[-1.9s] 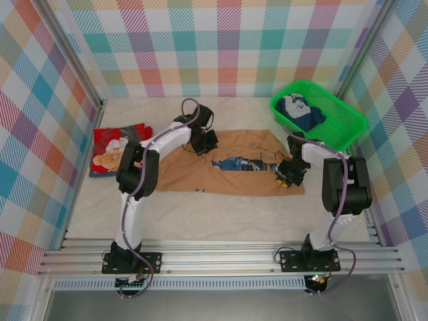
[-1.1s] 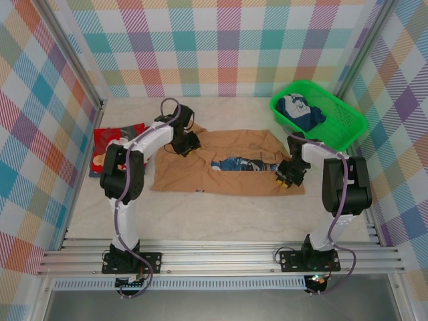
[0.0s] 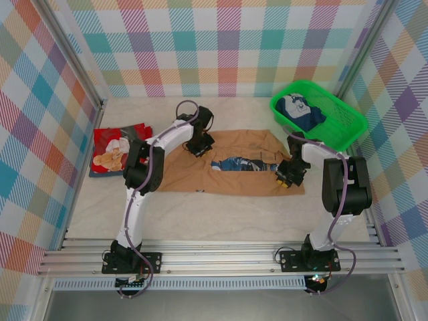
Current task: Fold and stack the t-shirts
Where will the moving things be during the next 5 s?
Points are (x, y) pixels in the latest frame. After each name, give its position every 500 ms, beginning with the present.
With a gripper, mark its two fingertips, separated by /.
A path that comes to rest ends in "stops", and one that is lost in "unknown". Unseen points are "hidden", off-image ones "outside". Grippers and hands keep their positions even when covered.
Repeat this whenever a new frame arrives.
robot's left gripper: (205, 154)/(207, 152) (208, 153)/(211, 151) (209, 154)/(212, 153) (212, 153)/(212, 153) (218, 154)/(218, 154) (218, 156)/(224, 154) (166, 166)/(176, 158) (154, 185)/(160, 176) (158, 188)/(160, 186) (154, 190)/(154, 189) (156, 191)/(162, 186)
robot's right gripper: (280, 184)/(282, 185) (280, 184)/(282, 185) (280, 184)/(282, 185) (280, 184)/(282, 185) (280, 184)/(282, 185) (280, 184)/(282, 185) (286, 177)/(292, 181) (296, 184)/(303, 190) (298, 189)/(303, 194) (299, 193)/(301, 194) (299, 193)/(301, 194)

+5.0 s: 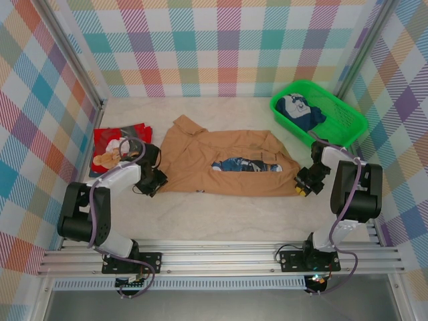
tan t-shirt: (222, 162) (222, 162) (219, 167) (216, 171) (217, 171) (219, 175) (220, 180) stops
robot's left gripper: (156, 191)/(162, 186) (155, 192)/(158, 190) (150, 193)/(150, 193) (146, 207)/(150, 204) (164, 184)/(168, 181) (159, 214)/(163, 210) (154, 221)/(159, 217) (166, 160)/(174, 153) (170, 145)/(177, 138) stops
robot's right gripper: (299, 193)/(301, 194) (299, 193)/(301, 194) (301, 193)/(301, 193) (300, 192)/(302, 194) (292, 178)/(295, 180) (287, 183)/(291, 185) (293, 202)/(298, 205) (267, 153)/(274, 154) (261, 166)/(270, 167) (262, 166)/(267, 166) (266, 165)/(267, 165)

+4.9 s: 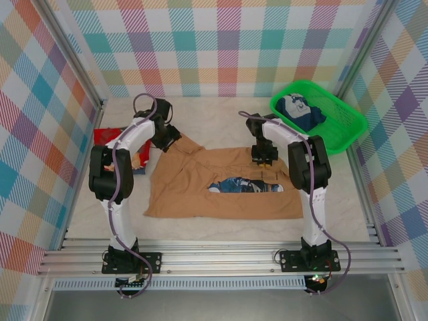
tan t-shirt: (221, 182) (221, 182) (221, 182) (221, 182) (221, 182) (222, 181) (223, 183) (226, 186) (229, 190) (228, 193) (227, 194)
robot's left gripper: (170, 147)/(177, 141) (174, 147)/(181, 139) (167, 137)/(174, 131) (169, 140)/(174, 137) (171, 139)/(172, 138) (173, 137)/(173, 137) (171, 123)/(171, 123) (170, 141)/(171, 141) (162, 167)/(162, 167) (159, 187)/(159, 187) (159, 207)/(159, 207)
robot's right gripper: (265, 165)/(267, 165) (273, 159)/(273, 159) (269, 155)/(269, 155) (271, 156)/(271, 156) (271, 156)/(271, 156) (272, 156)/(272, 156) (278, 150)/(278, 150) (287, 144)/(287, 144) (298, 162)/(298, 162) (301, 178)/(301, 178) (302, 188)/(302, 188)

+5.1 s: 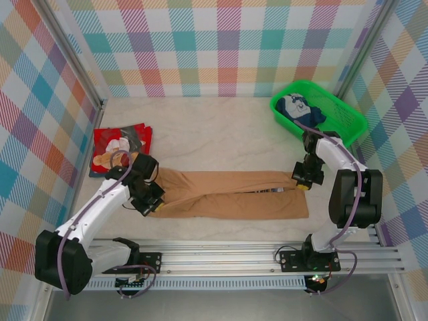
robot's left gripper: (160, 207)/(160, 206) (160, 206)/(161, 205) (159, 205)/(160, 205) (154, 209)/(164, 201) (157, 179)/(167, 171) (156, 168)/(163, 163) (159, 172)/(163, 169) (161, 170)/(161, 170) (155, 161)/(155, 161) (151, 158)/(158, 153) (172, 180)/(174, 179)
robot's right gripper: (302, 188)/(302, 188) (302, 189)/(302, 189) (303, 191)/(303, 191) (299, 192)/(308, 195) (296, 182)/(302, 185) (296, 180)/(302, 183) (296, 175)/(300, 178) (298, 175)/(298, 175) (303, 168)/(303, 168) (301, 168)/(308, 172) (253, 179)/(256, 179)

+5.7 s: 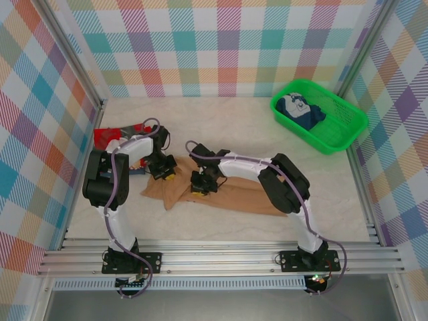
robot's left gripper: (171, 177)/(171, 177) (171, 178)/(171, 177) (171, 177)/(171, 177) (170, 177)/(171, 177) (169, 174)/(169, 174) (169, 173)/(169, 173) (166, 171)/(167, 171) (155, 185)/(164, 181) (166, 201)/(172, 197) (167, 185)/(167, 185) (158, 195)/(158, 195)
robot's right gripper: (194, 193)/(196, 194) (184, 190)/(187, 191) (182, 189)/(186, 190) (184, 189)/(184, 189) (190, 192)/(190, 192) (197, 195)/(197, 195) (199, 194)/(199, 194) (208, 190)/(213, 191) (255, 184)/(259, 186) (280, 194)/(285, 198) (284, 198)/(289, 201)

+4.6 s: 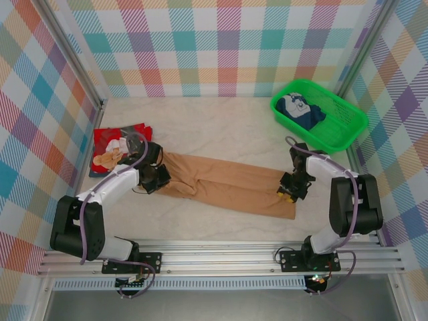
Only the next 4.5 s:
robot's left gripper: (165, 184)/(165, 184) (155, 196)/(161, 193) (157, 151)/(164, 146) (158, 149)/(163, 147) (158, 148)/(158, 148) (155, 142)/(155, 142) (157, 138)/(157, 138) (155, 142)/(163, 137) (162, 189)/(169, 185) (170, 190)/(171, 189)
robot's right gripper: (281, 196)/(287, 199) (284, 198)/(289, 201) (281, 195)/(286, 199) (279, 207)/(285, 212) (281, 208)/(286, 212) (282, 209)/(286, 212) (283, 209)/(287, 211) (282, 209)/(289, 212) (283, 208)/(290, 211) (284, 206)/(291, 209)

